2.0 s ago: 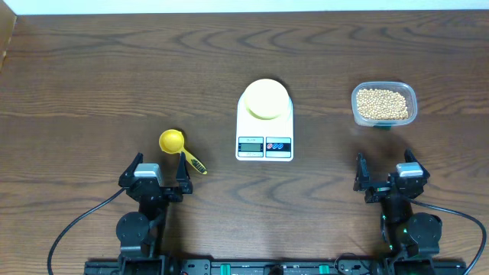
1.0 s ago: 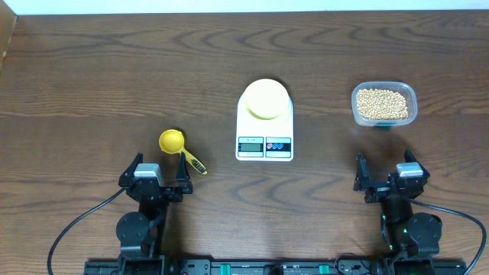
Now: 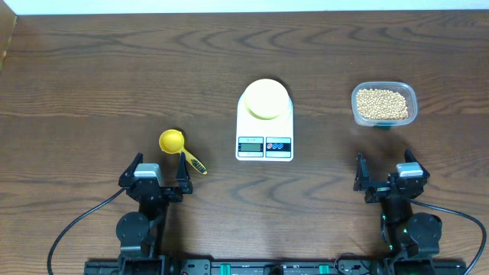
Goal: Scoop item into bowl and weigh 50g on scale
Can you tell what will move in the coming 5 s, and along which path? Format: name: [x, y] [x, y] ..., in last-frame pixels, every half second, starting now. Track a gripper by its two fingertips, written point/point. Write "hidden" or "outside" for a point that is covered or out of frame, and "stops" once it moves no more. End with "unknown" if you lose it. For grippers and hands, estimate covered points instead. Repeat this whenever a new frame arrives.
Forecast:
robot's left gripper: [143, 154]/[183, 155] [143, 154]/[183, 155] [143, 154]/[183, 155] [143, 154]/[183, 155] [143, 154]/[183, 155] [143, 154]/[183, 155] [144, 156]/[182, 156] [146, 162]/[183, 160] [137, 147]/[177, 142] [138, 124]/[181, 122] [147, 131]/[186, 126]

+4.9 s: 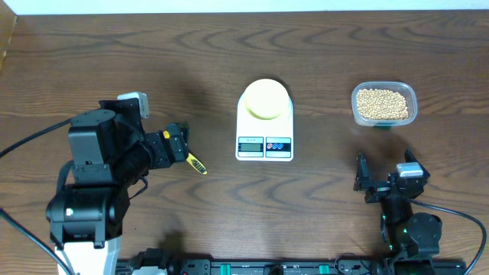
robot's left gripper: [146, 131]/[186, 126] [148, 131]/[187, 124] [150, 130]/[186, 120] [141, 129]/[177, 116] [151, 138]/[182, 125] [150, 145]/[178, 135] [156, 144]/[179, 135] [153, 147]/[172, 137] [156, 149]/[169, 138] [160, 149]/[170, 140] [161, 150]/[170, 143]

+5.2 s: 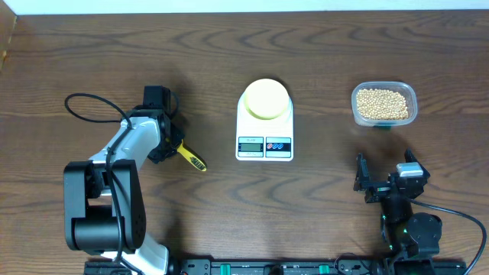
yellow measuring scoop: [180, 147] [179, 145] [178, 142] [177, 145] [183, 150] [215, 148] [228, 145] [227, 146] [230, 151] [236, 155] [238, 156]
robot's left gripper: [163, 151]/[169, 145] [165, 149]/[167, 146] [164, 146]/[164, 145] [144, 143]/[144, 141] [164, 157]/[164, 156] [200, 152]/[200, 151] [212, 147]/[213, 146] [211, 149]/[212, 148] [217, 155]/[218, 154] [222, 157]/[223, 156] [222, 157]/[223, 156]
robot's right gripper: [360, 155]/[403, 151] [360, 155]/[403, 151] [360, 155]/[403, 151] [359, 155]/[402, 151] [338, 163]/[352, 162] [338, 165]/[345, 162] [319, 163]/[324, 165] [259, 158]/[273, 155] [242, 158]/[252, 156] [239, 165]/[243, 164] [241, 164]/[242, 164]

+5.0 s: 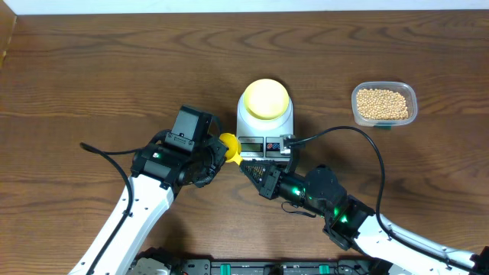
yellow measuring scoop: [238, 156] [238, 156] [238, 156] [240, 159] [257, 170] [293, 187] [358, 167] [379, 155] [384, 150] stops
robot's left gripper: [222, 157]/[223, 156] [222, 157]/[223, 156] [222, 157]/[223, 156] [221, 158]/[223, 156] [217, 164]/[227, 150] [215, 167]/[227, 151] [212, 173]/[231, 146] [238, 155]/[240, 155] [267, 144]/[268, 144] stops
robot's right gripper: [241, 164]/[242, 164] [242, 163]/[243, 163] [243, 162]/[243, 162] [245, 164]/[245, 164] [254, 177]/[254, 177] [294, 194]/[294, 194] [364, 175]/[364, 175] [382, 157]/[382, 157] stops

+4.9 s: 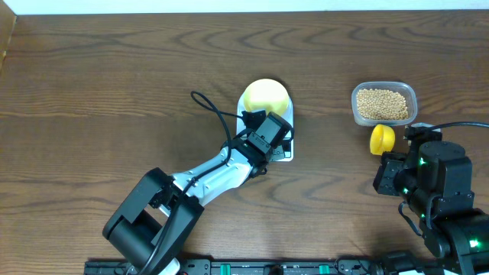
yellow measuring scoop: [384, 150] [385, 150] [385, 148] [385, 145] [381, 143] [381, 136] stops
robot's left gripper: [268, 144]/[269, 144] [269, 145]/[270, 145] [264, 152]/[265, 152] [225, 130]/[227, 130] [160, 117]/[161, 116] [187, 120]/[188, 120] [253, 140]/[254, 140] [265, 140]/[266, 140] [268, 140]/[268, 140] [270, 145]/[271, 145] [271, 144]/[272, 144]
robot's right gripper: [384, 155]/[384, 155] [385, 155]/[385, 155] [385, 155]/[385, 155] [384, 150]/[384, 150] [377, 145]/[377, 145] [380, 135]/[380, 135] [374, 137]/[374, 137] stops

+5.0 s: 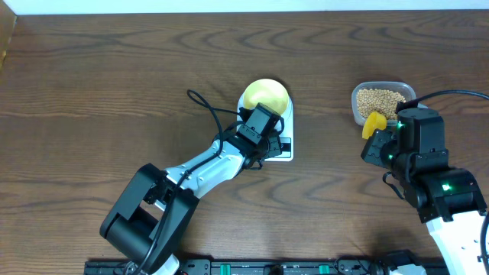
yellow measuring scoop: [378, 135] [378, 135] [378, 135] [378, 137] [378, 138] [378, 139] [378, 139] [378, 139] [378, 139] [385, 134] [419, 109]
robot's left gripper: [271, 144]/[272, 144] [273, 144]/[274, 144] [236, 142]/[264, 141] [196, 136]/[229, 158] [193, 128]/[217, 162] [189, 126]/[213, 159] stops
robot's right gripper: [375, 137]/[375, 137] [375, 137]/[375, 137] [375, 137]/[375, 137] [375, 139]/[375, 139] [375, 141]/[375, 141] [375, 141]/[375, 141] [375, 141]/[375, 141] [375, 141]/[375, 141] [375, 141]/[375, 141] [375, 138]/[375, 138] [417, 113]/[417, 113]

